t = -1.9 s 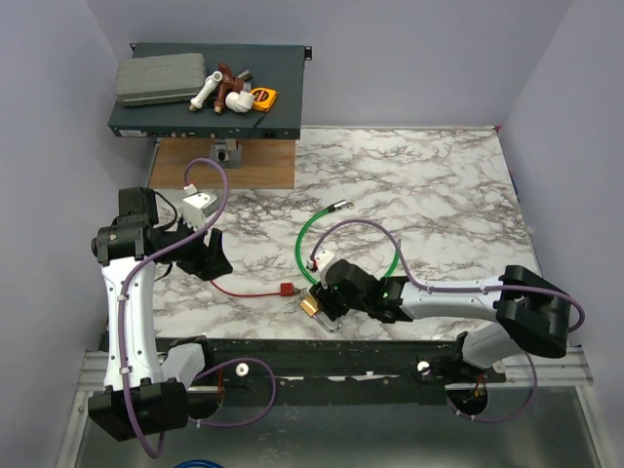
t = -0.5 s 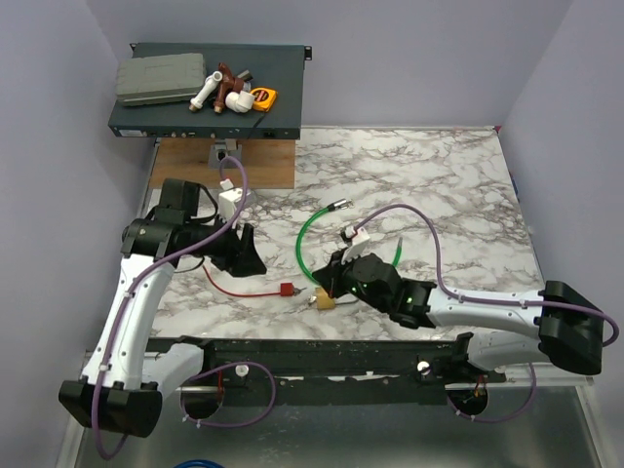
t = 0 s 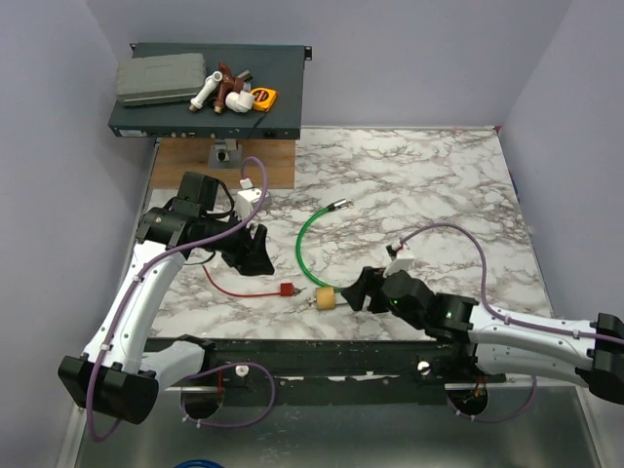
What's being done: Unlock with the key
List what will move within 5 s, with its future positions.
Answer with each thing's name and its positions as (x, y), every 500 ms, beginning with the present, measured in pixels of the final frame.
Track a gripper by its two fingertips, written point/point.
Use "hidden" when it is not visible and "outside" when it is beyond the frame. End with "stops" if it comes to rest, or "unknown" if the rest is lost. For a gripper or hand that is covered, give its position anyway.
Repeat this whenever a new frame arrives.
brass padlock: (332, 298) (332, 298) (331, 298) (322, 299) (325, 276) (320, 275) (315, 276) (311, 278) (310, 278) (312, 276) (306, 227)
small metal keys on a ring: (312, 301) (312, 301) (309, 302) (302, 304) (313, 291) (309, 293) (304, 294) (299, 294) (301, 294) (300, 298) (311, 257)
robot's left gripper: (263, 258)/(275, 270) (264, 257)/(276, 270) (265, 257)/(278, 273) (264, 260)/(276, 277) (278, 274)/(284, 299) (289, 258)/(289, 289) (300, 255)/(291, 296) (311, 268)/(299, 307) (310, 278)/(307, 290) (312, 281)/(311, 287) (314, 234)/(314, 238)
robot's right gripper: (343, 290)/(364, 289) (352, 295)/(370, 300) (342, 293)/(353, 297) (344, 292)/(344, 292) (334, 269)/(334, 269) (326, 266)/(326, 266) (318, 262)/(318, 262) (315, 266)/(315, 266) (312, 265)/(312, 265) (310, 262)/(310, 259) (349, 236)/(355, 211)

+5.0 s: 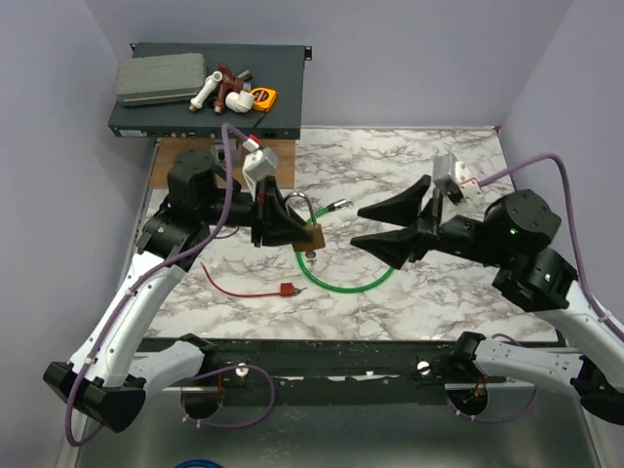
brass padlock: (306, 227) (287, 206) (281, 223) (280, 225) (279, 224) (278, 226) (277, 229) stops
small metal keys on a ring: (311, 256) (302, 245) (297, 259) (296, 259) (296, 256) (295, 262) (293, 261) (292, 261) (292, 262) stops
robot's left gripper: (314, 232)/(314, 236) (298, 205)/(298, 210) (292, 224)/(291, 229) (291, 220)/(291, 224) (289, 224)/(288, 229) (288, 227)/(288, 232) (287, 231)/(287, 236) stops
robot's right gripper: (350, 236)/(356, 211) (320, 235)/(325, 214) (322, 251)/(321, 227) (305, 257)/(299, 237) (296, 253)/(293, 245) (295, 248)/(294, 247) (295, 252)/(291, 247) (294, 255)/(290, 249) (290, 253)/(287, 248) (288, 256)/(284, 250) (287, 256)/(287, 256)

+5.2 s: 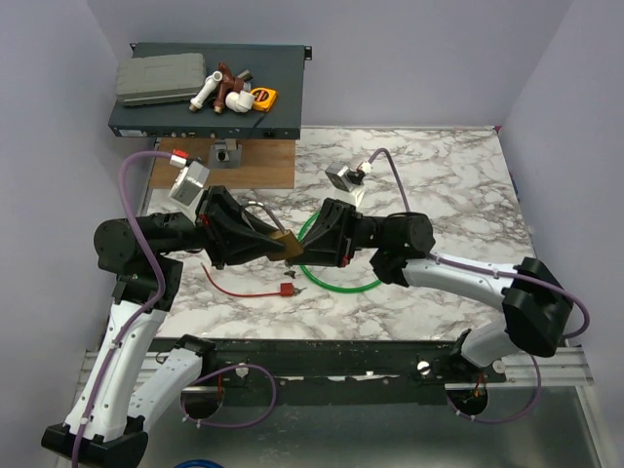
brass padlock: (276, 234) (270, 238) (268, 244) (272, 230) (271, 225) (274, 229) (276, 234) (281, 244) (277, 251) (281, 247) (294, 249)
small metal keys on a ring: (290, 268) (284, 274) (285, 278) (285, 263) (286, 260) (289, 260) (293, 270) (297, 280) (298, 284) (302, 273) (315, 275)
robot's left gripper: (285, 235)/(284, 240) (283, 238)/(282, 244) (280, 246)/(280, 252) (285, 233)/(285, 238) (285, 227)/(285, 232) (287, 234)/(288, 238) (286, 227)/(288, 239) (279, 216)/(283, 246) (279, 224)/(281, 231) (258, 210)/(278, 222) (239, 210)/(268, 235)
robot's right gripper: (288, 258)/(288, 258) (286, 259)/(279, 259) (318, 242)/(304, 216) (286, 254)/(283, 239) (283, 245)/(282, 240) (288, 244)/(289, 237) (291, 240)/(291, 240) (298, 253)/(298, 252) (293, 260)/(293, 259) (297, 252)/(297, 252) (312, 250)/(312, 249)

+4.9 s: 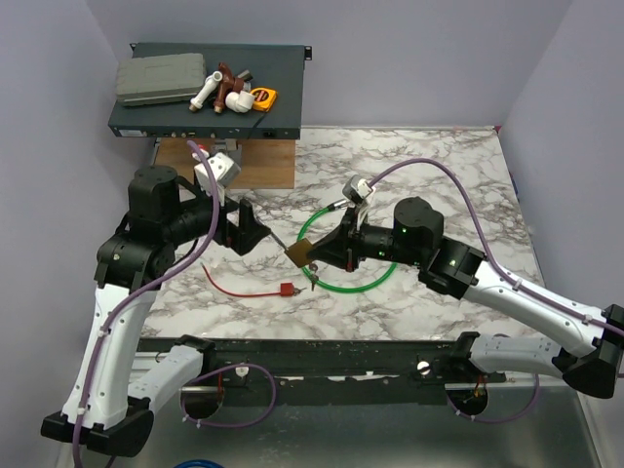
brass padlock: (292, 247) (298, 265) (298, 278) (305, 265) (311, 260) (317, 260) stops
small metal keys on a ring: (313, 275) (317, 287) (313, 301) (316, 287) (323, 279) (330, 275) stops
robot's left gripper: (241, 205)/(270, 228) (232, 243)/(257, 267) (228, 244)/(253, 266) (227, 247)/(252, 270) (225, 254)/(249, 277) (224, 243)/(250, 265) (214, 223)/(244, 235) (218, 216)/(247, 227) (204, 208)/(236, 215) (209, 215)/(242, 223) (194, 204)/(229, 205)
robot's right gripper: (309, 249)/(309, 248) (315, 272)/(315, 272) (309, 284)/(309, 284) (316, 264)/(317, 264) (324, 261)/(327, 260) (334, 219)/(361, 215) (446, 209)/(477, 225) (444, 211)/(475, 225) (430, 212)/(461, 221) stops

